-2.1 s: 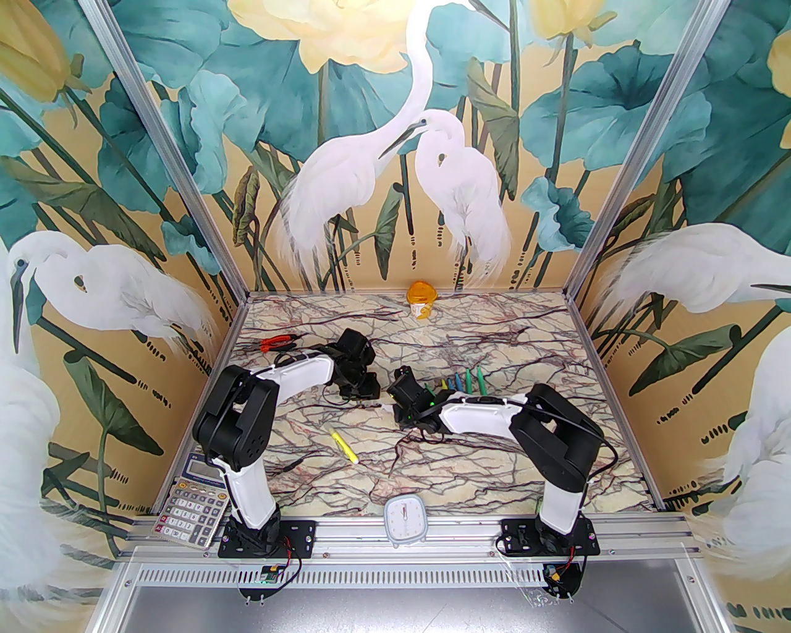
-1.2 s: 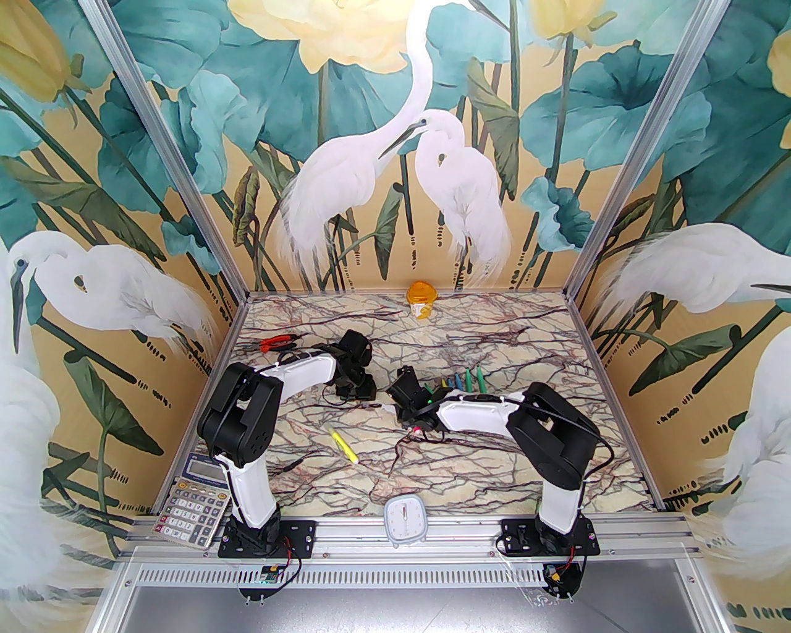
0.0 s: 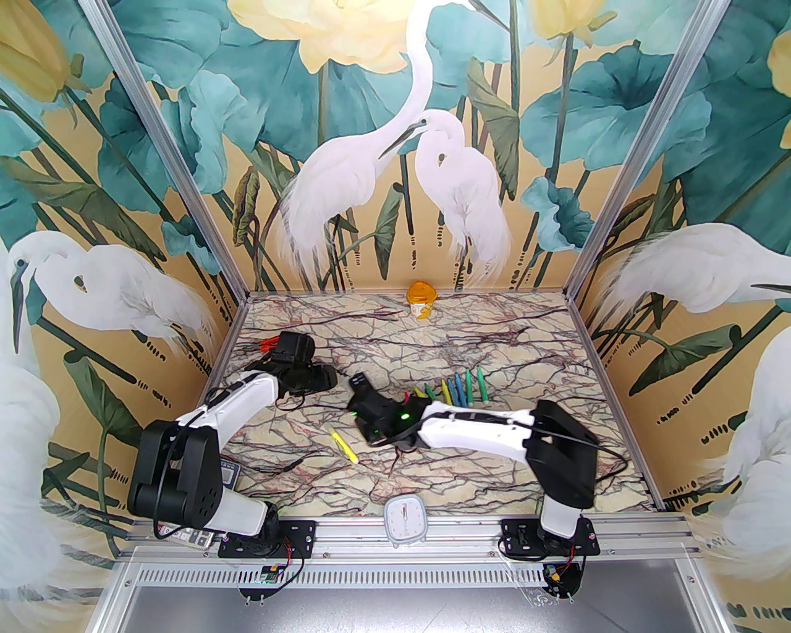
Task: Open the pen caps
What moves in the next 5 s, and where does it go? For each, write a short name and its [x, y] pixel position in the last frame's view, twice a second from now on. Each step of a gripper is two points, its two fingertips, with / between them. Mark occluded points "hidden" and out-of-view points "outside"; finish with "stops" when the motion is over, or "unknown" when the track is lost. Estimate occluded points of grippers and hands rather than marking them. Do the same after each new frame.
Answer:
yellow highlighter: [344, 446] [344, 446] [344, 446] [344, 446] [345, 445] [357, 434] [374, 420] [387, 407] stops
clear pen cap: [330, 429] hidden hidden hidden hidden hidden [366, 398] [377, 388] [380, 385] stops
left gripper: [335, 386]/[331, 373] [323, 386]/[318, 373] [320, 384]/[315, 371] [319, 384]/[314, 372] [319, 384]/[314, 372] [325, 382]/[321, 369] [334, 378]/[329, 364] [363, 375]/[361, 365] [381, 380]/[381, 372] stops
right gripper: [361, 429]/[373, 422] [337, 446]/[351, 438] [338, 450]/[351, 442] [341, 449]/[348, 445] [342, 448]/[348, 444] [355, 438]/[362, 434] [373, 425]/[380, 422] [386, 414]/[393, 410] stops

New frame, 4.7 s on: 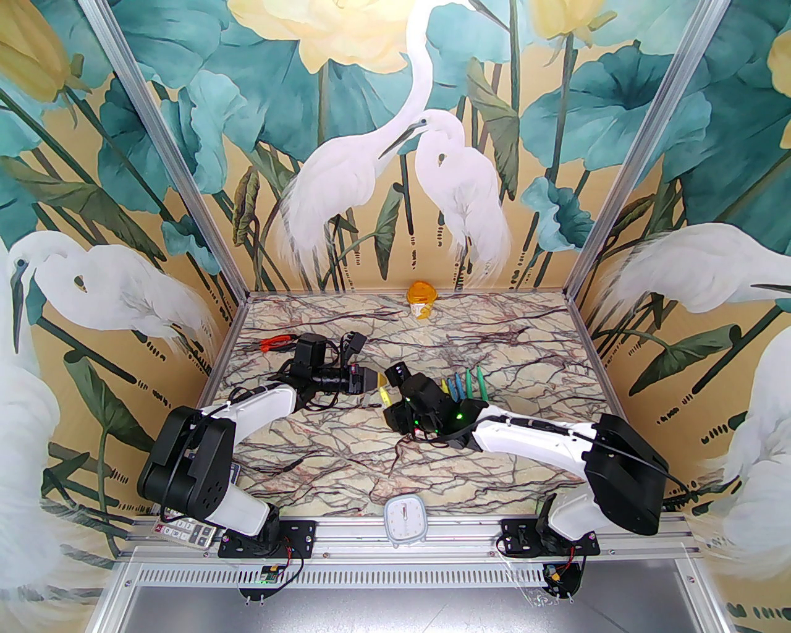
clear pen cap: [381, 384] [382, 381] [384, 380] [383, 378] [375, 368] [372, 374] [372, 390] [375, 395] [374, 399] stops
left gripper: [386, 382]/[386, 376] [386, 379]/[386, 375] [386, 378]/[386, 375] [386, 377]/[386, 373] [377, 367]/[376, 363] [373, 374]/[372, 371] [372, 390]/[371, 386] [375, 395]/[374, 392] [375, 399]/[374, 394] [375, 398]/[374, 390] [363, 391]/[362, 378]

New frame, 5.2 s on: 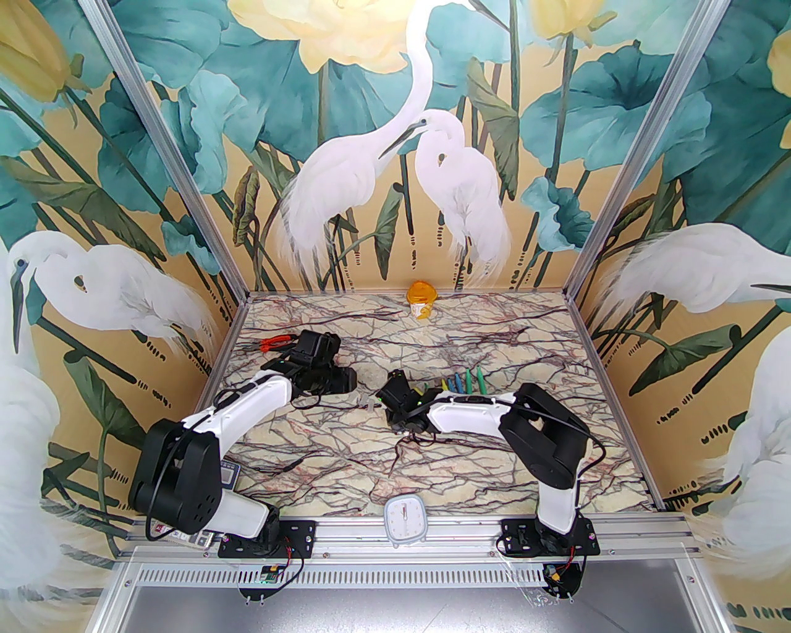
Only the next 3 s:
left gripper: [355, 387]/[353, 373] [351, 389]/[349, 376] [345, 388]/[343, 373] [334, 383]/[332, 368] [326, 380]/[322, 364] [317, 376]/[311, 360] [311, 375]/[305, 357]
right gripper: [395, 419]/[403, 417] [393, 418]/[406, 414] [401, 407]/[414, 401] [439, 385]/[450, 373] [465, 381]/[474, 367] [490, 377]/[498, 361] [506, 375]/[513, 357]

